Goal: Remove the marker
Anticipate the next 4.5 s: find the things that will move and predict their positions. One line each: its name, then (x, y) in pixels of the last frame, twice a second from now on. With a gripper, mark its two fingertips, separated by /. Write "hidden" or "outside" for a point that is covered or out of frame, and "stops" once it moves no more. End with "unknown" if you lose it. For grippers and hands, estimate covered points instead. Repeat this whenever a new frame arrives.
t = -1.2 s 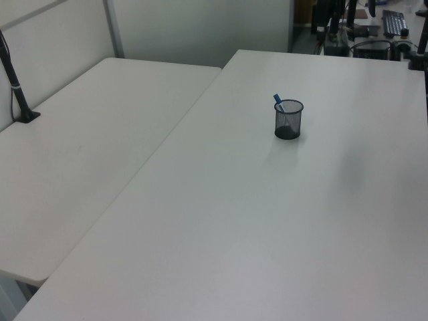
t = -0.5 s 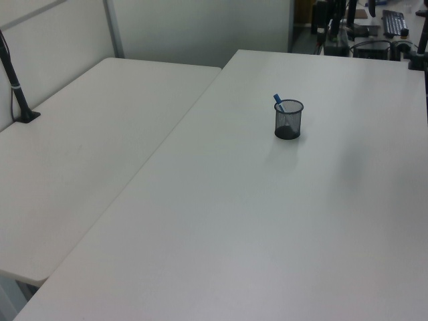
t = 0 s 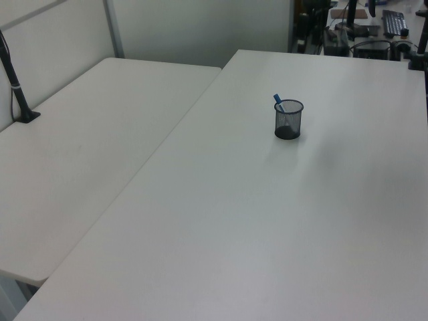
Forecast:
blue and white marker: (285, 114) (285, 114) (285, 114) (286, 114) (285, 108) (291, 95) (302, 104) (313, 150) (314, 166) (312, 171)
gripper: (314, 46)/(301, 53) (296, 73)/(284, 82) (289, 88)/(280, 97) (281, 96)/(276, 101) (277, 95)/(275, 97) (274, 54)/(272, 56) (290, 90)/(289, 92) (294, 143)/(294, 145) (294, 153)/(292, 159) (290, 138)/(284, 152)

